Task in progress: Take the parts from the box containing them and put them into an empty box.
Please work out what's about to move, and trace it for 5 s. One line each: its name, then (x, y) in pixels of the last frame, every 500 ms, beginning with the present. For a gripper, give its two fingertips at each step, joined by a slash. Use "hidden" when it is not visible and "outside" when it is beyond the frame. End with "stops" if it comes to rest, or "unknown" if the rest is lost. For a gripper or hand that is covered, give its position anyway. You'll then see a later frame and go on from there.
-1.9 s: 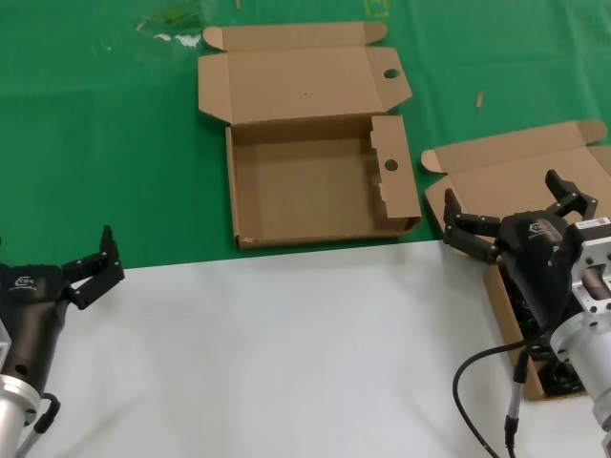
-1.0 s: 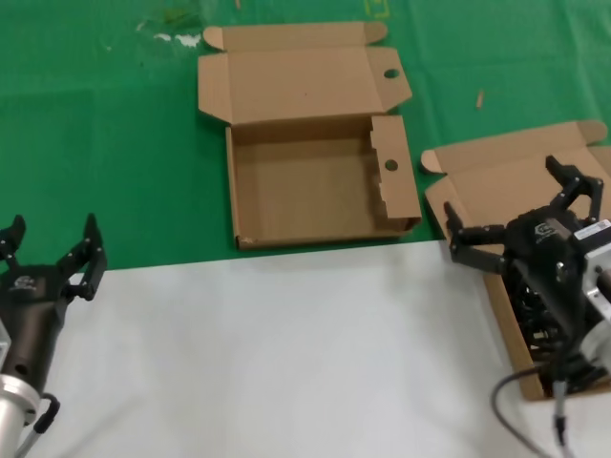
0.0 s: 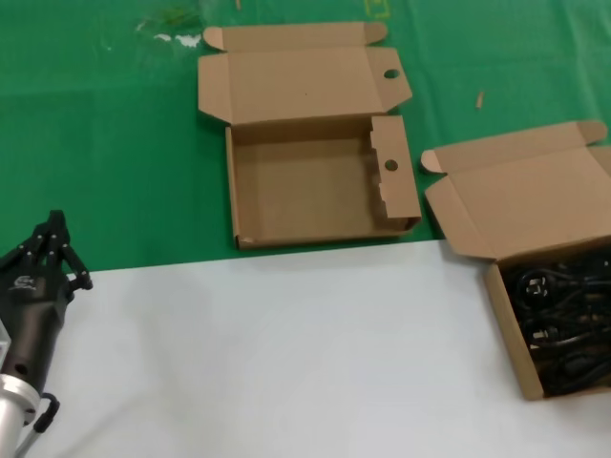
bundled black power cord: (576, 283) (576, 283) (576, 283) (576, 282) (565, 237) (502, 174) (372, 129) (343, 159) (313, 189) stops
robot's right gripper: outside/(581, 284) outside/(576, 270) (589, 331)/(566, 284) (573, 308)/(565, 291) (577, 259)/(573, 251) (491, 157)/(490, 150) (364, 138)/(363, 132) (316, 169)/(315, 163) (303, 179)/(302, 169) (295, 169)/(294, 143) (307, 167)/(309, 96)

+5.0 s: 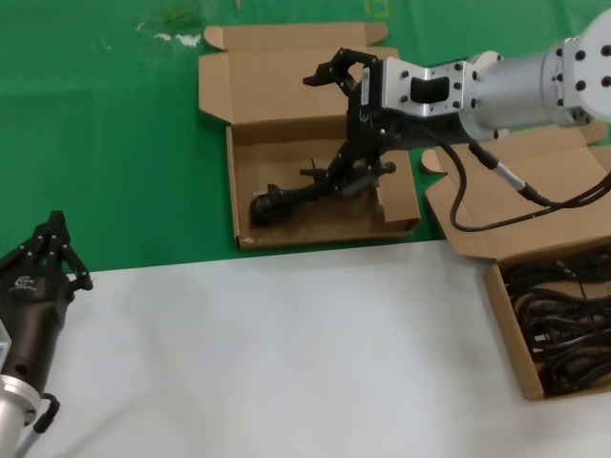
robot's left gripper: (51, 213)/(58, 213) (49, 213)/(60, 213) (38, 214)/(70, 214) (15, 220)/(89, 219) outside/(101, 225) stops
robot's right gripper: (307, 167)/(309, 96) (305, 180)/(310, 83) (274, 181)/(301, 77) (272, 169)/(327, 77) (311, 160)/(389, 90) (381, 170)/(472, 129) (447, 196)/(544, 177) stops

